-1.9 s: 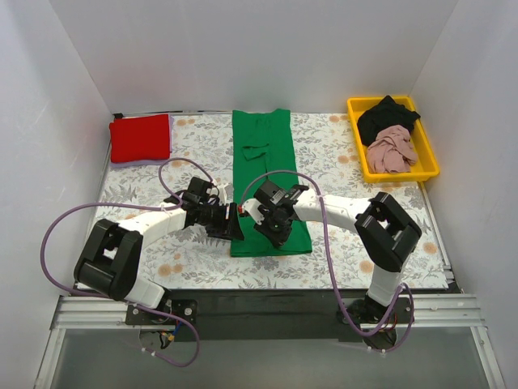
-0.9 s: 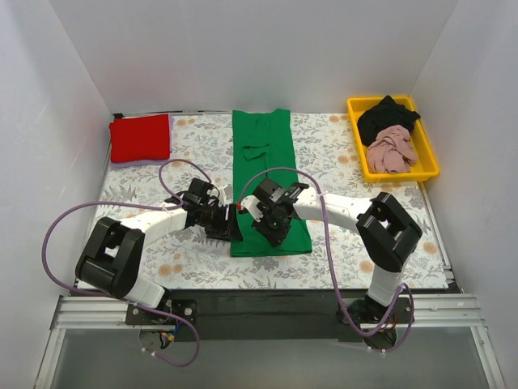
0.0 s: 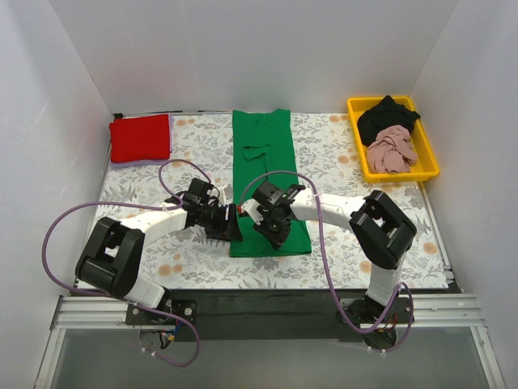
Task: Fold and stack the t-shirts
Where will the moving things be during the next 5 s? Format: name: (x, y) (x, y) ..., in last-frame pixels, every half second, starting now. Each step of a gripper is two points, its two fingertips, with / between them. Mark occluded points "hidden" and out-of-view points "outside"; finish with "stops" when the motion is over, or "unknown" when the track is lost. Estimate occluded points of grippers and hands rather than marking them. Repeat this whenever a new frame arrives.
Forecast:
green t-shirt: (266, 186) (266, 186) (266, 186) (265, 186) (265, 186) (265, 186) (265, 186) (264, 188) (262, 197) (262, 185) (261, 178)
robot's left gripper: (231, 239)/(243, 239) (231, 240)/(242, 239) (231, 240)/(242, 240) (227, 232)/(241, 232) (239, 238)/(242, 254) (238, 248)/(237, 264) (240, 251)/(239, 257) (243, 256)/(243, 258) (245, 257)/(245, 259) (241, 201)/(241, 203) (237, 175)/(237, 177)
robot's right gripper: (275, 247)/(275, 247) (274, 242)/(274, 242) (268, 244)/(268, 244) (271, 241)/(277, 227) (310, 254)/(308, 233) (304, 255)/(298, 239) (296, 255)/(294, 250) (295, 252)/(295, 252) (290, 246)/(290, 246) (287, 204)/(287, 204) (282, 173)/(282, 173)

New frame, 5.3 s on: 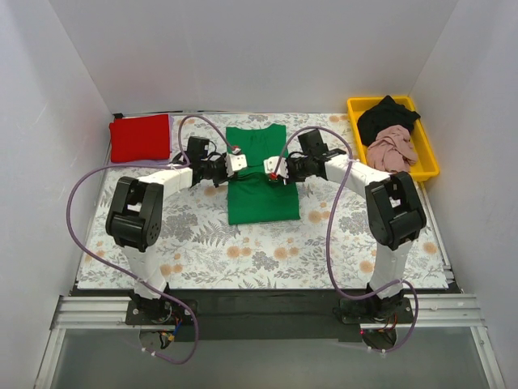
green t-shirt: (261, 176) (261, 174) (261, 174) (261, 174) (259, 170) (257, 165) (264, 209) (267, 216) (266, 209) (265, 205) (268, 201)
robot's left gripper: (237, 175)/(237, 177) (234, 161)/(238, 170) (232, 178)/(237, 190) (238, 215)/(239, 228) (238, 219)/(238, 221) (241, 201)/(241, 202) (233, 221)/(233, 223) (238, 190)/(238, 192) (239, 184)/(239, 185) (237, 177)/(238, 178) (242, 178)/(243, 179)
robot's right gripper: (281, 176)/(281, 176) (279, 163)/(279, 154) (289, 185)/(289, 167) (289, 221)/(287, 210) (290, 215)/(290, 215) (289, 188)/(289, 188) (294, 221)/(294, 221) (297, 200)/(297, 200) (290, 192)/(290, 192) (291, 182)/(291, 182) (291, 180)/(291, 180)

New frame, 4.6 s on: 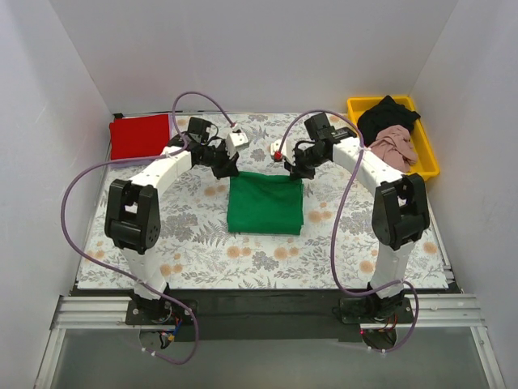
green t-shirt: (265, 204) (268, 200) (271, 198) (275, 194) (277, 191) (277, 191) (279, 189) stops
robot's left gripper: (238, 173)/(239, 175) (243, 177)/(244, 178) (251, 175)/(251, 176) (252, 167)/(254, 170) (235, 150)/(241, 152) (262, 170)/(264, 169) (248, 181)/(252, 178) (227, 197)/(231, 192) (215, 207)/(221, 200) (216, 211)/(221, 204) (216, 212)/(221, 205)
robot's right gripper: (291, 179)/(291, 179) (292, 178)/(292, 178) (295, 174)/(295, 174) (299, 173)/(299, 172) (299, 151)/(307, 141) (286, 174)/(287, 174) (292, 168)/(300, 166) (258, 200)/(262, 190) (253, 223)/(257, 211) (254, 219)/(257, 208) (253, 208)/(253, 208)

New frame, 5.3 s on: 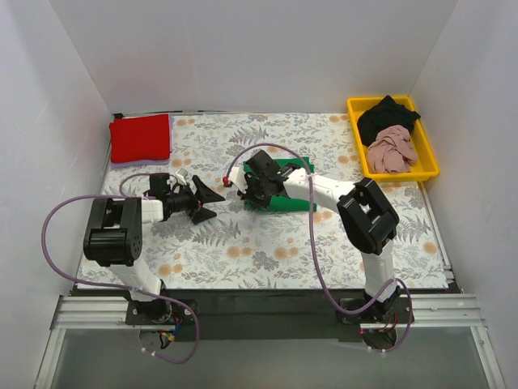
green t-shirt: (280, 186) (275, 190) (268, 195) (249, 187) (209, 153) (193, 138) (182, 132) (170, 124) (166, 122) (159, 122) (151, 123)
robot's left gripper: (217, 213)/(225, 198) (235, 202)/(241, 185) (246, 189)/(247, 184) (232, 174)/(234, 174) (196, 134)/(198, 134) (178, 120)/(180, 120) (169, 111)/(171, 111) (163, 103)/(165, 104) (161, 103)/(164, 104) (150, 102)/(152, 103) (134, 103)/(136, 104)
robot's right gripper: (253, 206)/(253, 206) (246, 205)/(246, 205) (241, 210)/(241, 210) (248, 203)/(259, 185) (269, 192)/(283, 176) (271, 196)/(284, 180) (272, 195)/(285, 178) (272, 195)/(285, 177) (273, 195)/(286, 177) (273, 195)/(286, 177) (272, 198)/(285, 181)

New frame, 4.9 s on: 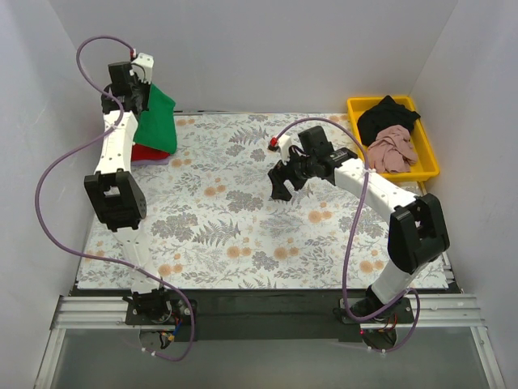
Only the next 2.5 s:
green t-shirt: (152, 121) (147, 131) (146, 134) (141, 135) stops
robot's left gripper: (139, 100)/(141, 100) (129, 114)/(131, 114) (117, 115)/(123, 117) (99, 101)/(123, 106) (188, 102)/(211, 109) (209, 182)/(230, 186)
robot's right gripper: (272, 196)/(285, 178) (272, 200)/(284, 183) (269, 201)/(282, 184) (275, 191)/(289, 174) (322, 171)/(343, 158) (329, 204)/(349, 193)

